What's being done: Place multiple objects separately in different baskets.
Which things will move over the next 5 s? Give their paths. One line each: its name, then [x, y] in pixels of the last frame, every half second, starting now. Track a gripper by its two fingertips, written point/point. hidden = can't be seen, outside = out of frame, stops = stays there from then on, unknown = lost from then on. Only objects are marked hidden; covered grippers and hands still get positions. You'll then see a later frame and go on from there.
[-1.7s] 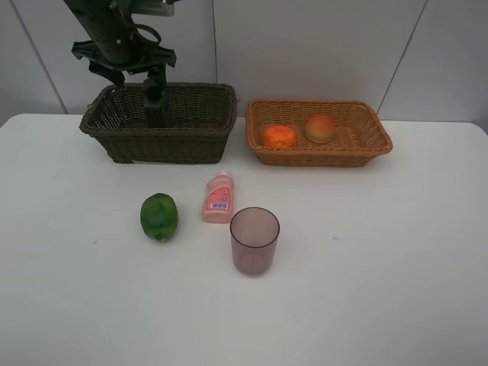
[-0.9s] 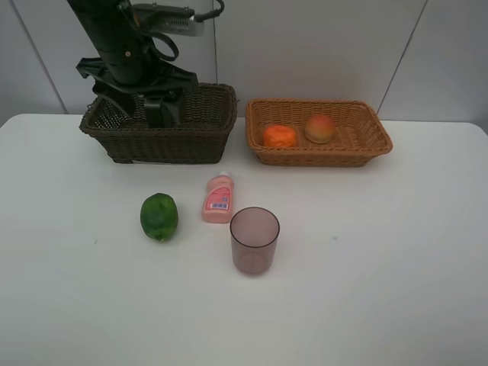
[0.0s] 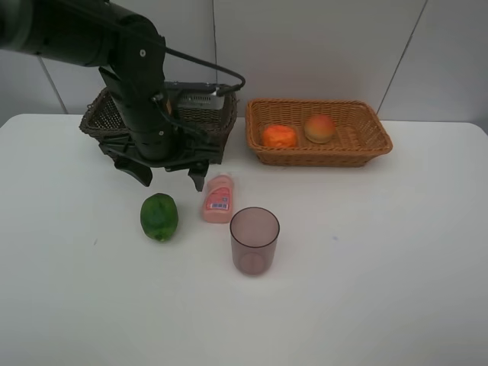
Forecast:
translucent purple cup: [255, 240] [255, 240] [255, 240] [255, 240] [255, 240] [255, 240] [255, 240] [253, 241] [250, 241] [247, 242] [240, 195]
black robot gripper: [147, 186]/[200, 191] [174, 178]/[227, 189] [195, 186]/[249, 203] [207, 206]/[260, 228] [207, 218]/[259, 239] [207, 226]/[257, 245] [204, 231]/[255, 248] [209, 235]/[248, 247] [217, 237]/[240, 245] [225, 240]/[232, 243] [215, 193]/[224, 193]

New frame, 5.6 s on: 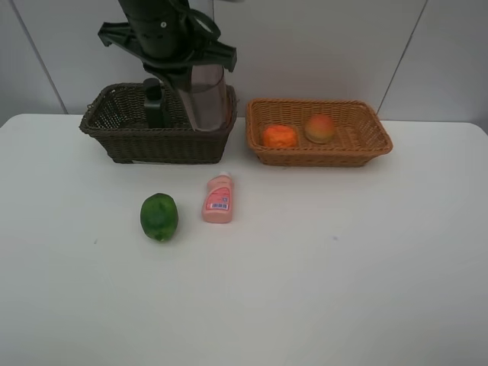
translucent purple cup: [204, 98] [192, 86] [191, 99] [191, 107] [189, 111] hidden hidden hidden hidden hidden hidden
black robot gripper: [180, 91]/[188, 92] [172, 80]/[178, 82] [172, 93]/[178, 94] [166, 99]/[184, 102] [157, 101]/[194, 107] [160, 115]/[206, 122] [166, 131]/[217, 139] [175, 149]/[230, 157] [191, 169]/[245, 178] [190, 173]/[244, 179] [194, 182]/[248, 186]

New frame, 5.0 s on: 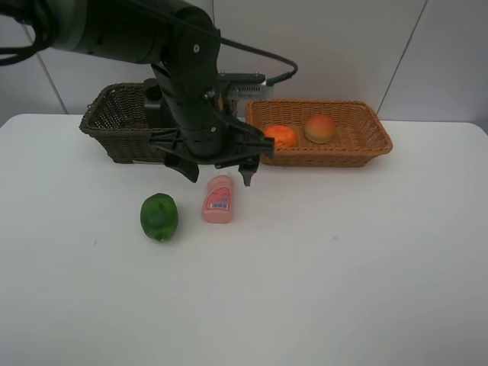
pink bottle: [218, 198] [218, 198] [218, 198] [218, 198] [218, 198] [218, 198] [218, 198] [218, 198] [215, 175] [201, 144] [143, 82]
black robot gripper: [194, 182]/[248, 186] [193, 182]/[244, 184] [192, 182]/[241, 182] [193, 194]/[240, 192] [195, 199]/[241, 198] [197, 204]/[242, 203] [198, 209]/[239, 208] [202, 210]/[234, 210] [198, 184]/[233, 186] [182, 149]/[221, 153] [122, 85]/[166, 87]

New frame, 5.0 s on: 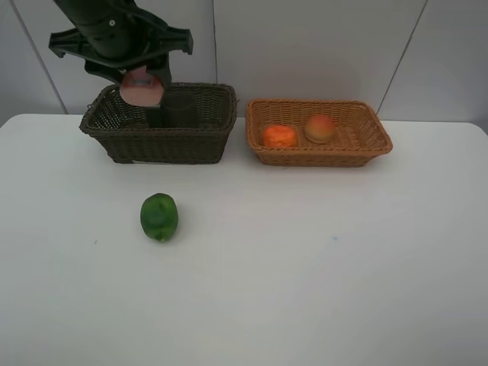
pink bottle: [143, 82] [88, 63] [95, 79] [113, 93] [125, 115] [132, 129] [132, 129] hidden hidden hidden hidden
black robot gripper: [122, 85]/[166, 87] [66, 67]/[110, 71] [76, 88]/[113, 90] [94, 104]/[128, 105] [93, 109]/[136, 108] [89, 110]/[138, 109] [91, 127]/[140, 129] [106, 169]/[156, 173] [127, 208]/[178, 212] [142, 211]/[191, 208] [140, 219]/[189, 218]

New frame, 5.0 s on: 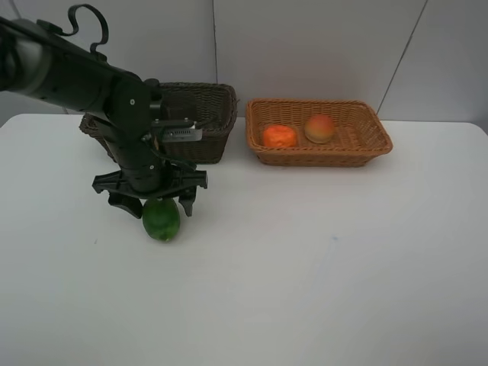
green lime: [161, 217] [161, 217] [162, 218] [162, 218] [187, 182] [237, 141] [291, 104] [316, 96] [313, 117] [310, 132] [309, 133]
black robot gripper: [140, 218]/[189, 217] [141, 232]/[188, 231] [145, 236]/[184, 236] [145, 236]/[184, 236] [171, 198]/[211, 200] [224, 154]/[259, 157] [283, 114]/[311, 116] [309, 103]/[334, 105] [304, 118]/[332, 123] [287, 118]/[320, 126] [235, 79]/[283, 87]

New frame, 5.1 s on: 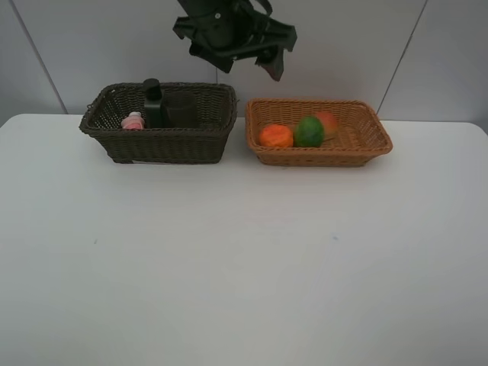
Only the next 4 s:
black robot gripper: [227, 72]/[277, 81] [58, 66]/[119, 66] outside outside outside outside outside outside outside

